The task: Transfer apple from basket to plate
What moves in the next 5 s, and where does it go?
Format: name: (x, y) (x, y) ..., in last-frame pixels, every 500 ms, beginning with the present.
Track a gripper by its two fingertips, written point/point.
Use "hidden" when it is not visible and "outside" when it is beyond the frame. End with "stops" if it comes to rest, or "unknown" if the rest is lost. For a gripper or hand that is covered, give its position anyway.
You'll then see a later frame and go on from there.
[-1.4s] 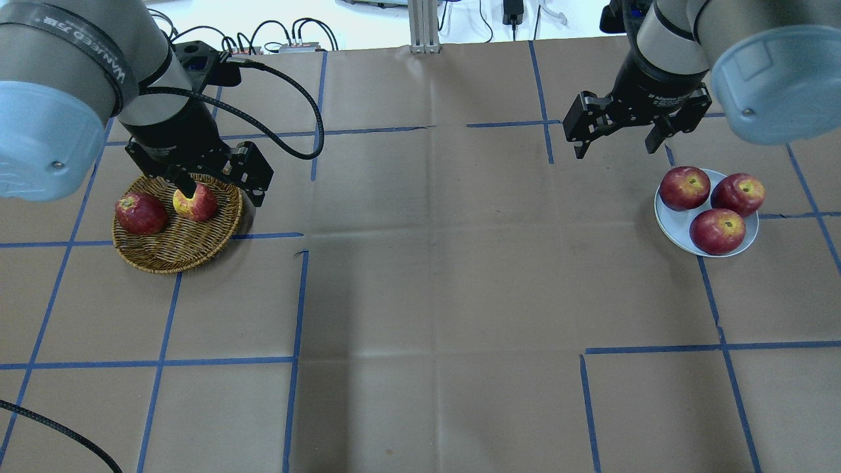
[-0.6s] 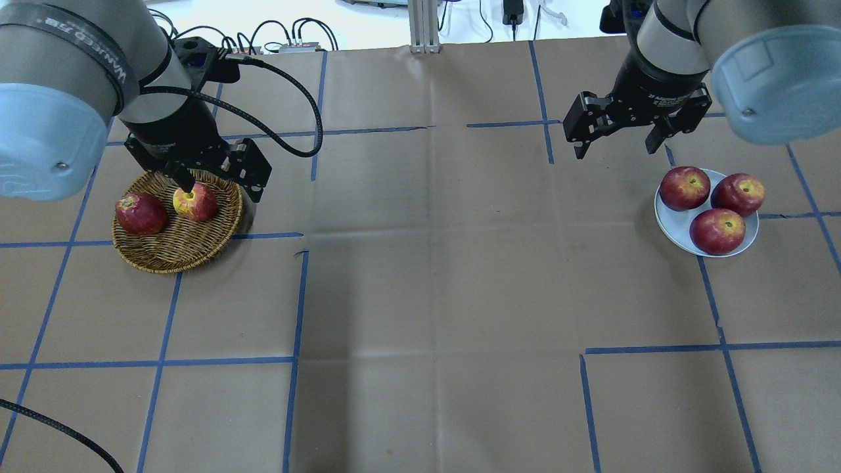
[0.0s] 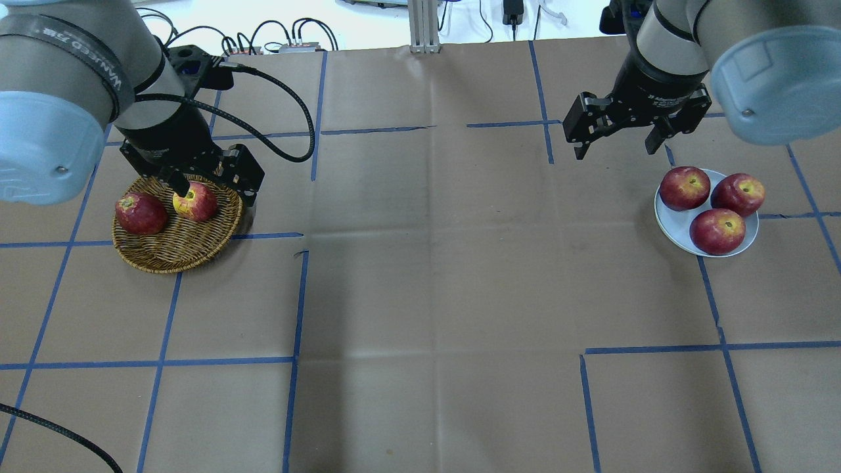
yellow-red apple: (196, 202) (196, 202) (196, 202) (196, 202) (196, 202) (191, 190) (283, 205) (396, 227) (429, 224) stops
robot's left gripper: (189, 192)/(250, 200) (144, 184)/(197, 193) (149, 175)/(194, 184) (165, 193)/(207, 200) (182, 202)/(219, 208) (177, 185)/(203, 189) (269, 198)/(297, 203) (390, 230)/(418, 232) (419, 227)/(446, 229) (422, 225)/(449, 227) (406, 203)/(452, 206)

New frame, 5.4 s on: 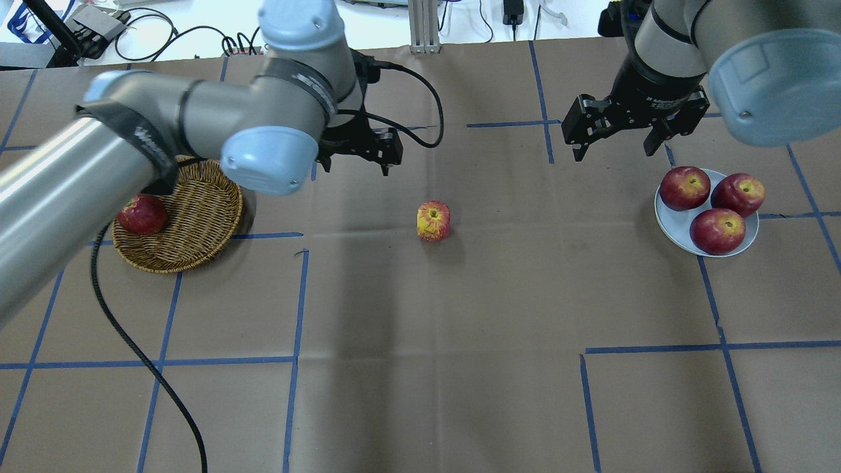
yellow-red apple: (434, 221) (434, 221) (434, 221) (434, 221) (434, 221) (434, 220) (434, 219) (449, 200) (532, 167) (658, 161) (710, 176)
robot's left gripper: (330, 168)/(382, 171) (211, 179)/(274, 182) (183, 197)/(251, 200) (183, 198)/(251, 201) (188, 199)/(255, 202) stops
robot's right gripper: (579, 155)/(644, 150) (549, 154)/(612, 152) (461, 174)/(518, 174) (423, 193)/(473, 194) (421, 209)/(468, 210) (415, 221)/(459, 221) (418, 222)/(451, 221) (433, 201)/(461, 201) (514, 168)/(545, 168) (637, 162)/(667, 156) (707, 181)/(734, 173)

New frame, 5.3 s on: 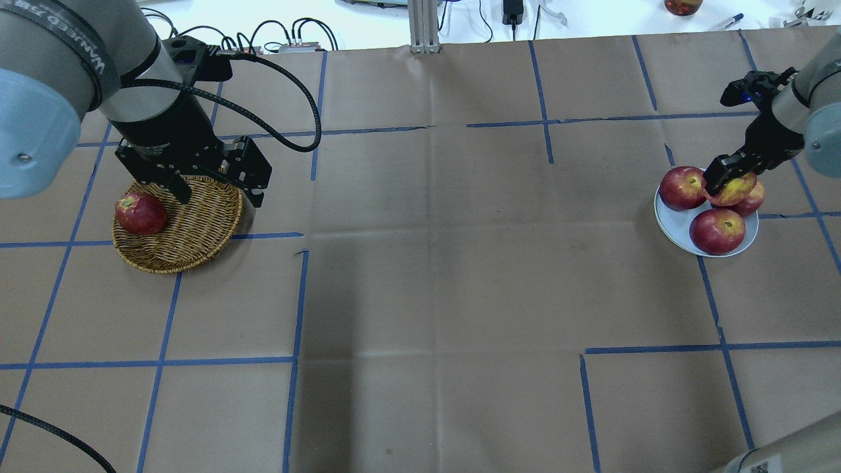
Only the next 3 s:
robot's right gripper: (712, 189)/(738, 181) (713, 189)/(739, 181) (711, 189)/(750, 177) (718, 166)/(765, 150) (694, 146)/(750, 135) (628, 153)/(695, 151) (591, 162)/(659, 160)

